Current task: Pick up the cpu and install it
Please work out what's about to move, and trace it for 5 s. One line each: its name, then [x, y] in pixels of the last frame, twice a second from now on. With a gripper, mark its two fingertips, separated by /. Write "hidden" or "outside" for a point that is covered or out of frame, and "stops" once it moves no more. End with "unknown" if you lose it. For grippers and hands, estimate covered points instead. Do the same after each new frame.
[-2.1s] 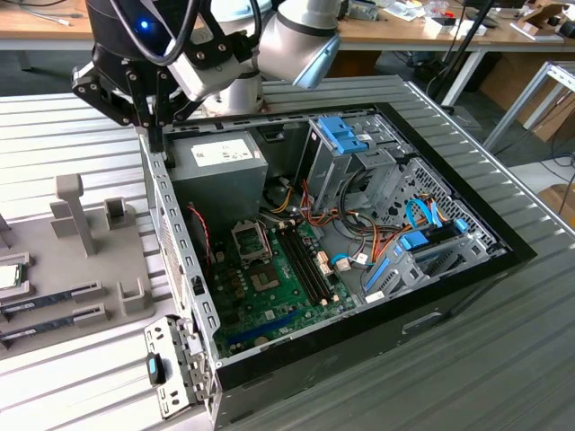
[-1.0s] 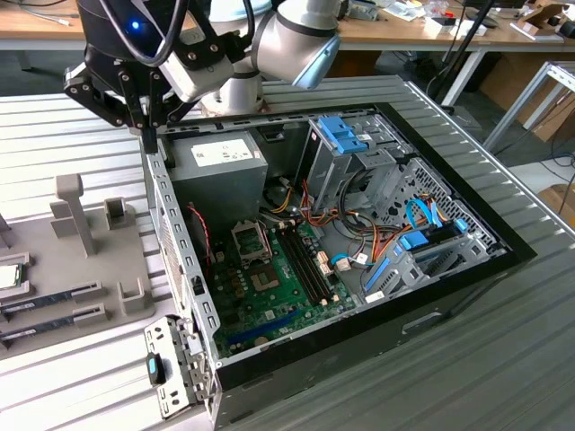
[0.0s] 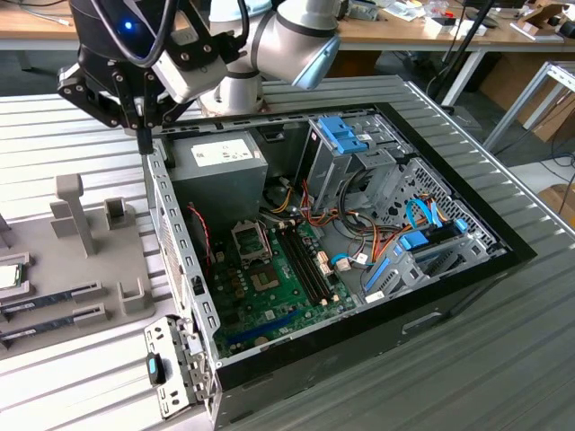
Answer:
gripper: [148, 150]/[147, 150] [144, 150]/[144, 151] [142, 151]/[141, 151] [139, 152]/[138, 152] [135, 152]/[135, 152] [132, 153]/[132, 153] [127, 153]/[127, 153] [124, 154]/[123, 154] [121, 155]/[121, 156] [116, 157]/[115, 157] [99, 160]/[99, 160]

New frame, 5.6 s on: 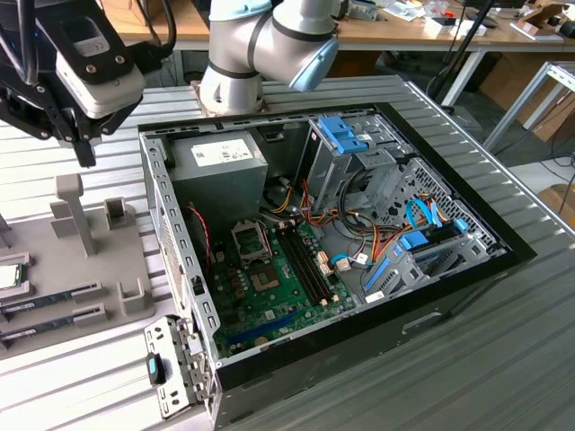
gripper: [90, 162]/[89, 162] [83, 163]/[83, 163] [78, 164]/[77, 164] [72, 165]/[71, 165] [65, 166]/[64, 166] [59, 167]/[58, 167] [53, 168]/[52, 168] [47, 170]/[47, 170] [46, 173]/[45, 173] [43, 176]/[42, 176] [39, 178]/[38, 178]

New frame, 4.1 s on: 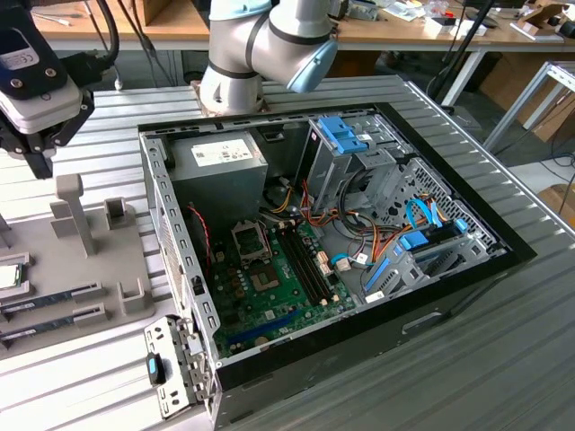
gripper: [45, 173]/[45, 173] [42, 176]/[42, 176] [36, 179]/[35, 179] [28, 181]/[28, 181] [21, 183]/[21, 184] [18, 185]/[17, 186] [15, 186]/[14, 186] outside outside outside outside

